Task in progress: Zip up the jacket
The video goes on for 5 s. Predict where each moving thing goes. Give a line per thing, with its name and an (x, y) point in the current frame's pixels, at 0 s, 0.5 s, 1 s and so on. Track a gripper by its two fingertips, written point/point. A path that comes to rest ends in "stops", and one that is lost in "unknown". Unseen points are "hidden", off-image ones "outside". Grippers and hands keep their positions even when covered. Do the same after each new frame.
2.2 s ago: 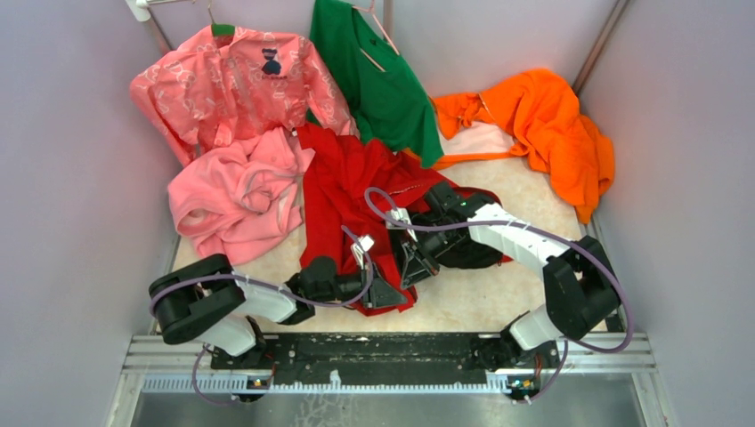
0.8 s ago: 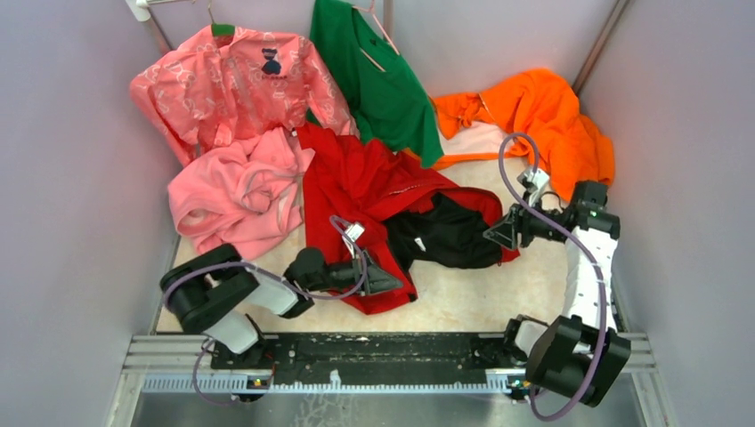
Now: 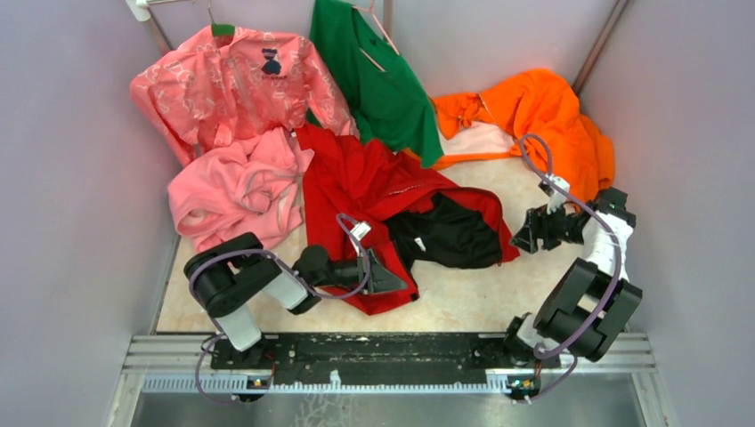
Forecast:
robot's right gripper: (511, 241)/(526, 234) (500, 248)/(524, 236) (495, 249)/(517, 239) (495, 253)/(511, 246) (499, 250)/(507, 247) (503, 249)/(503, 249) (500, 251)/(504, 249) (498, 252)/(506, 250) (500, 251)/(503, 251) (498, 249)/(498, 249) (487, 238)/(487, 238)

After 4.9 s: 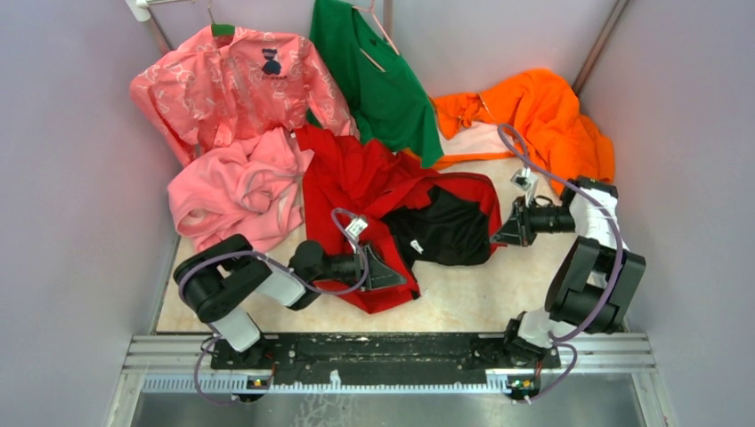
robot's left gripper: (407, 278)/(407, 278) (417, 253)/(417, 253) (422, 240)/(422, 240) (420, 235)/(420, 235) (423, 241)/(423, 241) (426, 248)/(426, 248) (425, 251)/(425, 251) stops
robot's right gripper: (490, 239)/(490, 239) (463, 240)/(463, 240) (457, 235)/(457, 235) (451, 244)/(451, 244) (446, 247)/(446, 247) (445, 248)/(445, 248) (442, 254)/(442, 254) stops

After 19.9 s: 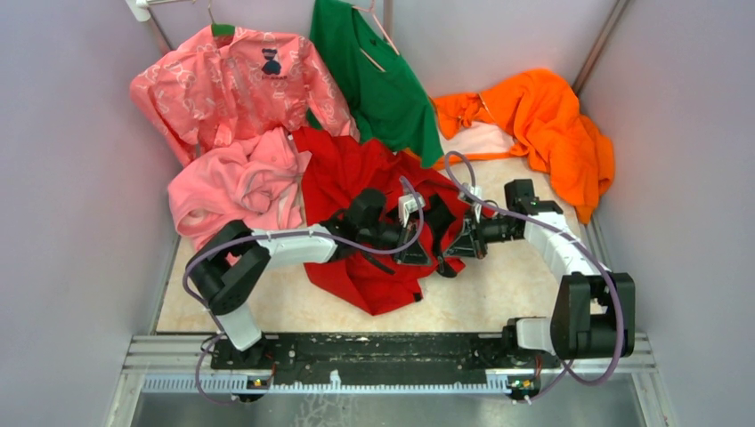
robot's left gripper: (432, 264)/(432, 264) (432, 268)/(432, 268) (428, 267)/(428, 267) (427, 273)/(427, 273) (428, 275)/(428, 275) (430, 280)/(430, 280) stops
robot's right gripper: (443, 252)/(443, 252) (442, 254)/(442, 254) (445, 259)/(447, 253) (453, 257)/(457, 241) (449, 287)/(445, 257) (448, 294)/(441, 272) (448, 300)/(437, 275) (444, 298)/(433, 275) (441, 296)/(431, 275) (447, 274)/(447, 247) (465, 255)/(471, 240)

